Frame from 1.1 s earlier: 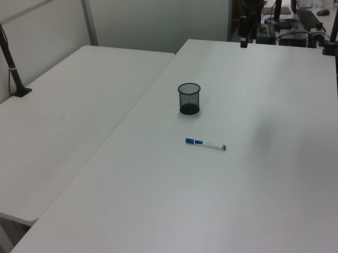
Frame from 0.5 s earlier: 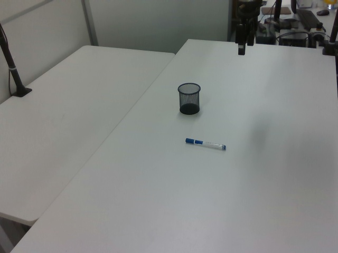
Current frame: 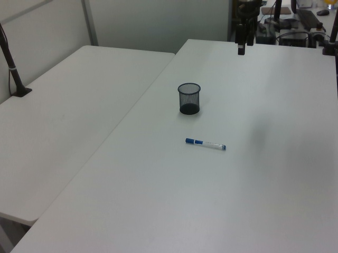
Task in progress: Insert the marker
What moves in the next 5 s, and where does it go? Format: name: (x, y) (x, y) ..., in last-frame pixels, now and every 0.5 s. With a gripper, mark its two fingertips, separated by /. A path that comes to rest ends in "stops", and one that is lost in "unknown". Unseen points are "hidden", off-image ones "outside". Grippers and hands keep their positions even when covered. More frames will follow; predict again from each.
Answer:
blue and white marker: (205, 144) (205, 144) (205, 144) (205, 144) (205, 144) (205, 144) (205, 144) (204, 146) (203, 144) (196, 115) (192, 72)
gripper: (250, 46)/(242, 55) (246, 55)/(239, 64) (232, 81)/(223, 92) (226, 100)/(218, 113) (214, 122)/(207, 133) (209, 129)/(202, 139) (201, 136)/(195, 146) (196, 144)/(194, 147) (195, 143)/(194, 146) (186, 113)/(184, 116) (185, 65)/(183, 66)

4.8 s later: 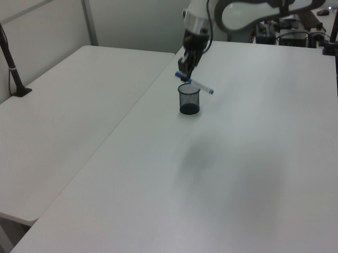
blue and white marker: (194, 83) (188, 50) (184, 57) (190, 62) (188, 72) (184, 70) (181, 74) (185, 88) (188, 94) stops
gripper: (186, 80)/(184, 82) (181, 43)/(179, 44) (179, 50)/(177, 51) (185, 55)/(183, 56) (183, 67)/(181, 68) (178, 63)/(176, 64) (176, 71)/(174, 72) (178, 69)/(173, 74) (182, 61)/(169, 68) (192, 51)/(178, 57) (217, 56)/(204, 65)

